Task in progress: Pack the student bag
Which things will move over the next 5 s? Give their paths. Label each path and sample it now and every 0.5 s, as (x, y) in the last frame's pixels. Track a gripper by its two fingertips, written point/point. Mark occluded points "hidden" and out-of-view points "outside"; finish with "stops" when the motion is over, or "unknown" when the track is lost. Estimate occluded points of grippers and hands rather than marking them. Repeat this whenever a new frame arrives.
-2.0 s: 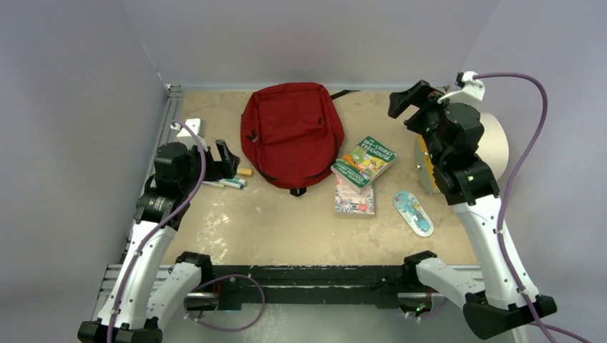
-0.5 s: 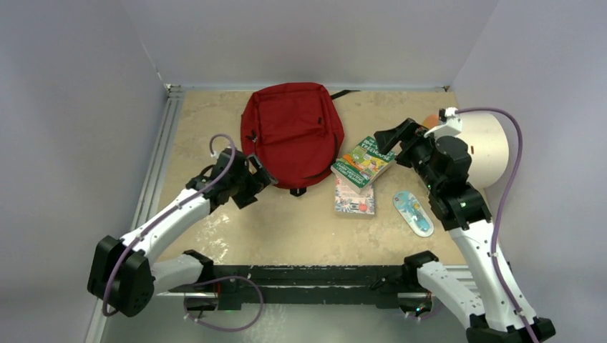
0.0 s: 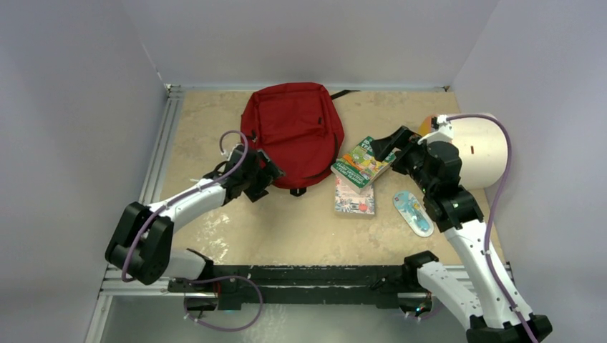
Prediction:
red backpack: (292, 135) (293, 134) (293, 133) (290, 124) (284, 104) (285, 113) (285, 122) (285, 125) (284, 126) (294, 114) (299, 117)
robot's left gripper: (268, 191)/(284, 173) (278, 187)/(291, 173) (285, 179)/(288, 176) (278, 155)/(279, 154) (265, 110)/(267, 110) (269, 115)/(270, 116) (263, 130)/(264, 130) (261, 131)/(262, 132) (257, 131)/(258, 132) (253, 110)/(254, 110) (262, 98)/(264, 98)
robot's right gripper: (373, 141)/(395, 151) (374, 141)/(396, 150) (376, 141)/(398, 150) (382, 140)/(404, 150) (376, 143)/(397, 151) (340, 132)/(358, 138) (310, 105)/(326, 114) (311, 115)/(325, 123) (310, 119)/(310, 119) (341, 104)/(341, 104) (342, 128)/(356, 133)

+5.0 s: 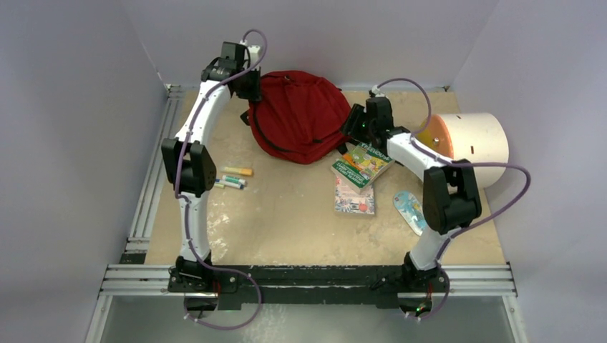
red backpack: (299, 117) (305, 117) (308, 118) (308, 118) (301, 122) (293, 126) (285, 123) (291, 109) (284, 108) stops
robot's left gripper: (261, 97)/(262, 97) (269, 98)/(270, 98) (270, 101)/(271, 102) (271, 102)/(272, 102) (269, 100)/(276, 100) (253, 109)/(267, 105) (238, 94)/(256, 90) (228, 104)/(247, 98) (246, 140)/(259, 127) (260, 134)/(269, 120) (268, 121)/(269, 120)
robot's right gripper: (342, 128)/(354, 133) (304, 128)/(322, 120) (276, 148)/(291, 131) (283, 153)/(298, 136) (289, 144)/(289, 144) (279, 139)/(279, 139) (279, 131)/(279, 131) (294, 102)/(294, 102) (280, 104)/(280, 104) (275, 106)/(275, 106) (278, 106)/(290, 108)

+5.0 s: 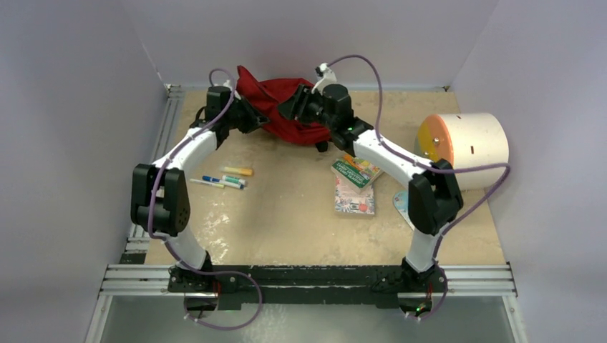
red backpack: (285, 110) (283, 102) (282, 97) (282, 107) (289, 112) (302, 112) (296, 122) (293, 125) (293, 125) (301, 129) (310, 136)
green Treehouse book: (363, 163) (363, 163) (363, 163) (363, 163) (363, 163) (363, 163) (363, 163) (363, 163) (363, 163) (368, 164) (380, 166)
robot's left gripper: (268, 121)/(269, 120) (264, 110)/(265, 110) (262, 101)/(263, 101) (256, 119)/(258, 119) (257, 126)/(258, 126) (269, 139)/(270, 139) (253, 149)/(261, 146) (222, 133)/(235, 126) (237, 123)/(250, 115) (260, 142)/(261, 141) (287, 160)/(288, 159)
robot's right gripper: (279, 106)/(290, 107) (322, 111)/(338, 114) (322, 110)/(340, 115) (312, 116)/(328, 120) (329, 123)/(329, 123) (352, 120)/(354, 121) (359, 116)/(369, 119) (357, 112)/(370, 116) (346, 118)/(359, 121) (332, 137)/(343, 140) (336, 131)/(348, 134)

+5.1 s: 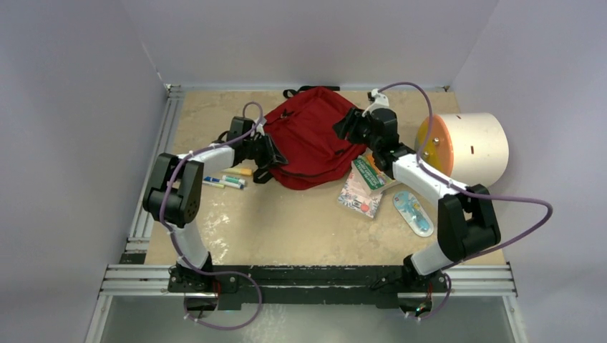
robot's left gripper: (286, 164)/(289, 162) (262, 149)/(275, 141) (261, 134)/(266, 132) (283, 165)/(284, 165) (261, 156)/(275, 151) (262, 113)/(275, 111) (284, 114)/(291, 116) (281, 120)/(286, 122) (280, 124)/(286, 126) (283, 124)/(284, 125) (277, 120)/(278, 120)
robot's right gripper: (334, 126)/(347, 128) (328, 125)/(340, 127) (312, 115)/(324, 117) (306, 111)/(316, 113) (297, 116)/(306, 118) (308, 133)/(310, 133) stops

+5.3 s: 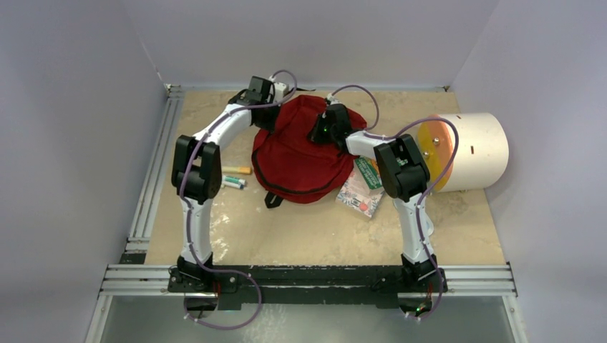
red backpack: (306, 150) (302, 154) (302, 154) (302, 154) (302, 154) (302, 154) (301, 155) (301, 158) (300, 160) stops
robot's left gripper: (273, 128)/(274, 129) (265, 134)/(267, 135) (254, 117)/(263, 116) (257, 127)/(267, 125) (259, 139)/(266, 137) (264, 140)/(265, 140) (259, 131)/(260, 131) (256, 145)/(257, 145) (256, 159)/(257, 158) (257, 164)/(258, 164) (259, 165)/(260, 164)
robot's right gripper: (309, 136)/(309, 136) (310, 136)/(310, 136) (310, 136)/(310, 136) (311, 136)/(311, 136) (311, 136)/(311, 136) (311, 136)/(311, 136) (310, 136)/(310, 136) (310, 137)/(310, 137) (310, 136)/(311, 136) (278, 127)/(287, 127) (257, 145)/(266, 147)

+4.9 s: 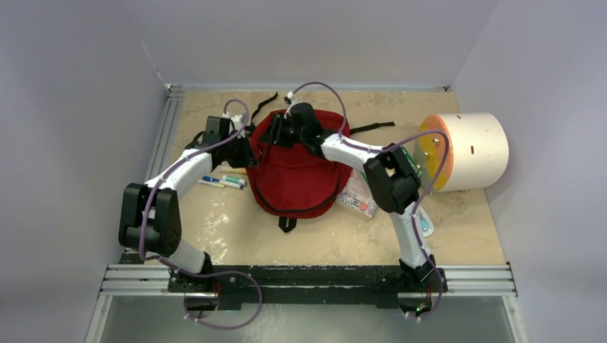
red backpack: (299, 163) (299, 163) (299, 163) (300, 162) (304, 155) stops
robot's left gripper: (258, 164)/(259, 164) (259, 164)/(260, 164) (260, 164)/(261, 164) (265, 168)/(266, 168) (265, 173)/(266, 173) (270, 184)/(271, 184) (273, 183)/(278, 182) (274, 182)/(284, 181) (271, 168)/(283, 167) (250, 165)/(265, 159) (258, 180)/(270, 173)
robot's right gripper: (260, 140)/(269, 141) (257, 153)/(265, 156) (258, 156)/(262, 157) (259, 155)/(259, 155) (268, 138)/(268, 138) (270, 129)/(270, 129) (286, 110)/(296, 112) (296, 133)/(310, 134) (307, 135)/(320, 136) (291, 161)/(302, 163) (290, 164)/(301, 166)

